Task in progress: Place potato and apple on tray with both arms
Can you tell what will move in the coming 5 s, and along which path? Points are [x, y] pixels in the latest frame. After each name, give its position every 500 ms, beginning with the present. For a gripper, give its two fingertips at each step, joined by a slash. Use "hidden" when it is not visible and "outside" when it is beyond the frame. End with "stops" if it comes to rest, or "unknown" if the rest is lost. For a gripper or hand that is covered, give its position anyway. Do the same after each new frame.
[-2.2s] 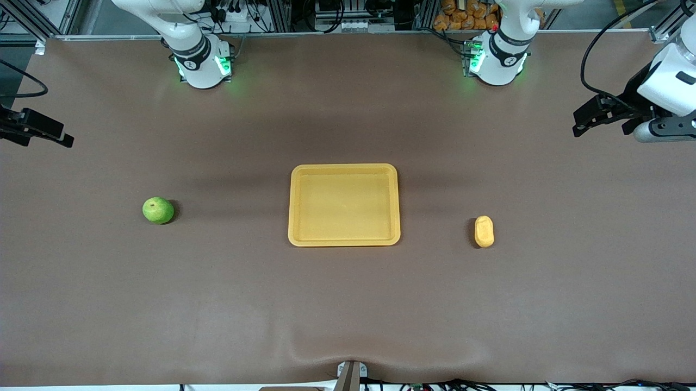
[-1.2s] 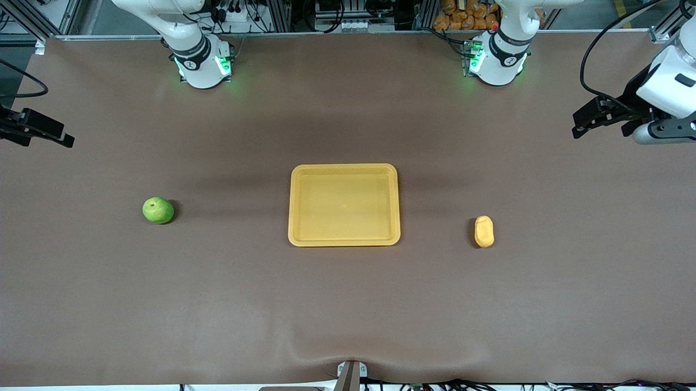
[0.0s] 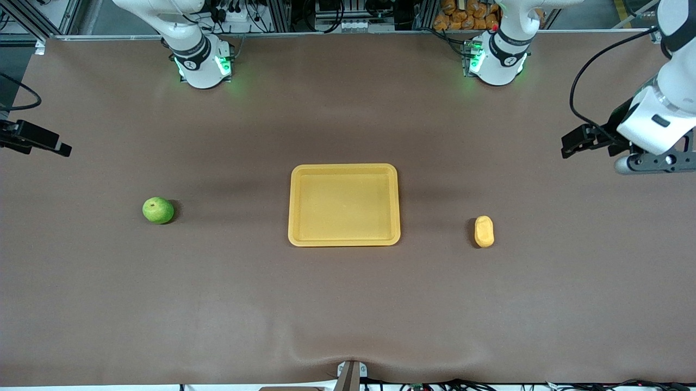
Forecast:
robot's left gripper: [568, 158]/[613, 156] [554, 178]/[595, 176] [537, 191]/[576, 189] [525, 205]/[560, 204] [511, 217]/[545, 217] [503, 227]/[536, 227] [492, 231]/[523, 231] [482, 235]/[512, 235] [480, 237]/[506, 237] [479, 238]/[502, 238] [478, 239]/[494, 239]
robot's right gripper: [32, 150]/[69, 152] [36, 153]/[72, 155] [36, 154]/[72, 156] [38, 157]/[74, 159] [39, 157]/[75, 159] [39, 158]/[75, 160] [40, 158]/[76, 160] [49, 162]/[84, 164] [83, 186]/[116, 188] [96, 208]/[129, 210] [118, 219]/[148, 220]

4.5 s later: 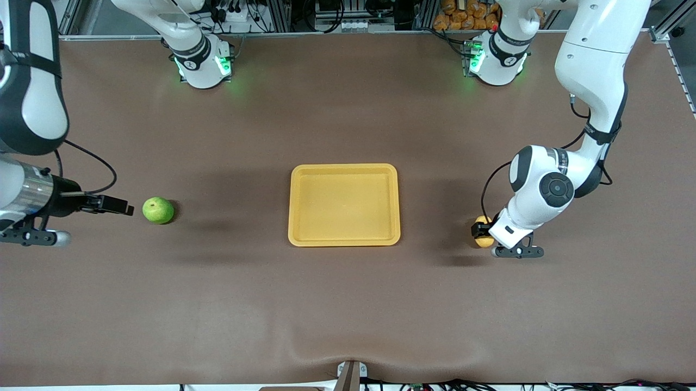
green apple: [159, 211] [159, 211] [159, 211] [157, 211] [153, 211] [152, 211] [160, 214] [197, 215] [233, 214] [262, 212] [292, 208]
yellow potato: [484, 231] [481, 231] [473, 230] [450, 227] [413, 219] hidden hidden hidden hidden [384, 211] [384, 211]
robot's left gripper: [479, 238]/[502, 238] [478, 239]/[494, 239] [469, 239]/[485, 239] [449, 235]/[466, 237] [410, 226]/[427, 227] [376, 216]/[392, 214] [373, 215]/[389, 213] [377, 217]/[397, 215] [383, 223]/[414, 218] [429, 218]/[464, 211] [503, 197]/[544, 190]
robot's right gripper: [98, 209]/[130, 211] [120, 220]/[150, 220] [130, 217]/[158, 211] [137, 216]/[164, 208] [142, 218]/[164, 212] [142, 220]/[164, 213] [145, 226]/[166, 209] [194, 230]/[207, 205] [228, 228]/[238, 203] [260, 225]/[268, 200] [299, 219]/[305, 196]

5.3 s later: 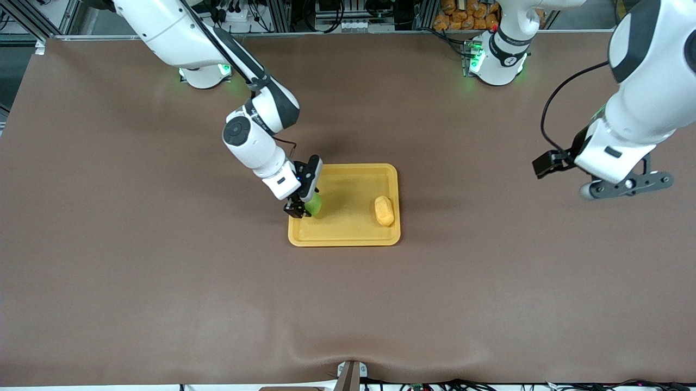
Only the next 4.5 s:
robot's left gripper: [543, 177]/[586, 170] [585, 149]/[632, 143] [595, 133]/[643, 127] [595, 134]/[641, 128] [593, 133]/[638, 129] [584, 135]/[630, 131] [585, 137]/[631, 133] [587, 136]/[633, 133] [591, 136]/[638, 133] [592, 136]/[639, 132]
robot's right gripper: [309, 215]/[316, 193] [318, 207]/[326, 186] [313, 211]/[324, 186] [281, 207]/[294, 180] [204, 209]/[226, 181] [109, 198]/[141, 172] [65, 161]/[104, 145] [31, 132]/[72, 127] [28, 126]/[69, 127] [20, 123]/[61, 125]

